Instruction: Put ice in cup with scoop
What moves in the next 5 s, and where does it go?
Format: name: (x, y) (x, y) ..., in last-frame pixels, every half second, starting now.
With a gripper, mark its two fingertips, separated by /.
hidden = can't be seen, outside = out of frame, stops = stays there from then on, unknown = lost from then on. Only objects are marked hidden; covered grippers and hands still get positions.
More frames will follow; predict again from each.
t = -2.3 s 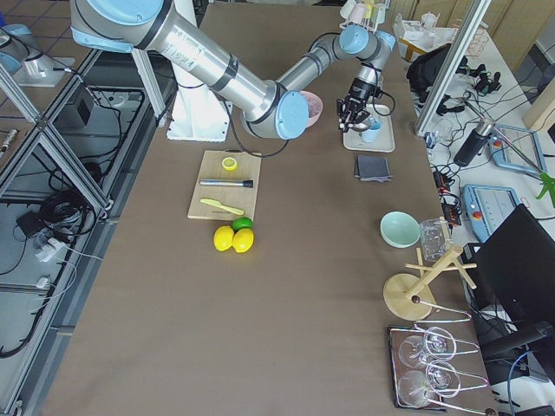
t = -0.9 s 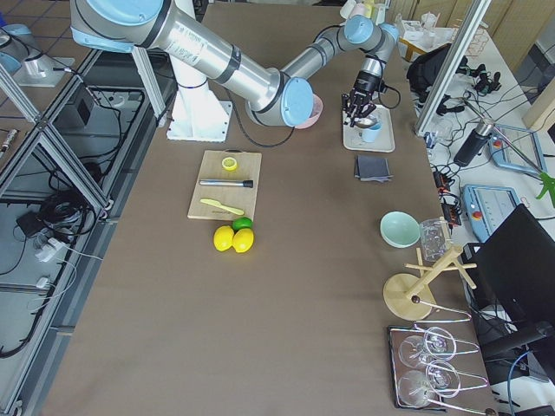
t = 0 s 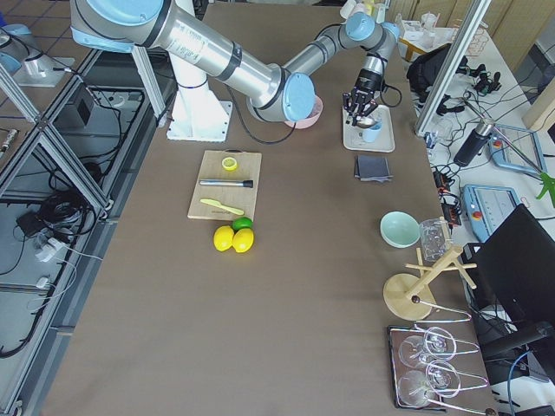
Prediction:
metal scoop: (365, 122) (364, 122) (363, 121) (360, 124) (353, 137) (345, 160) (338, 189) (331, 218) (327, 238) (325, 250) (323, 262)
robot's right gripper: (347, 125)/(352, 127) (347, 125)/(352, 126) (346, 123)/(351, 125) (342, 128)/(346, 130) (329, 145)/(334, 148) (316, 165)/(319, 168) (302, 188)/(303, 192) (289, 217)/(289, 222) (287, 244)/(287, 249) (286, 259)/(286, 265) (284, 266)/(284, 271)

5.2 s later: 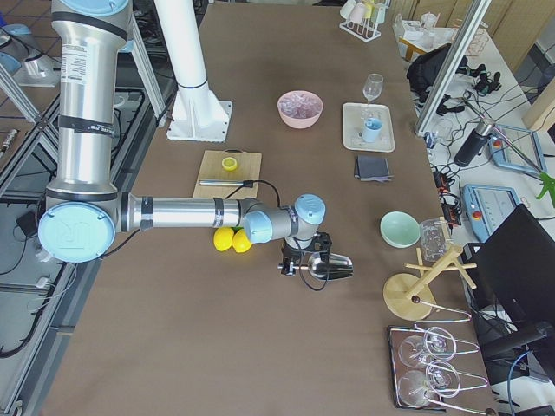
robot's right gripper: (284, 267)/(284, 272) (283, 269)/(283, 275) (282, 270)/(282, 276) (282, 271)/(282, 276) (282, 270)/(282, 276) (283, 264)/(283, 280) (286, 259)/(285, 279) (292, 254)/(291, 278) (291, 256)/(291, 282) (287, 263)/(287, 292) (284, 266)/(283, 297)

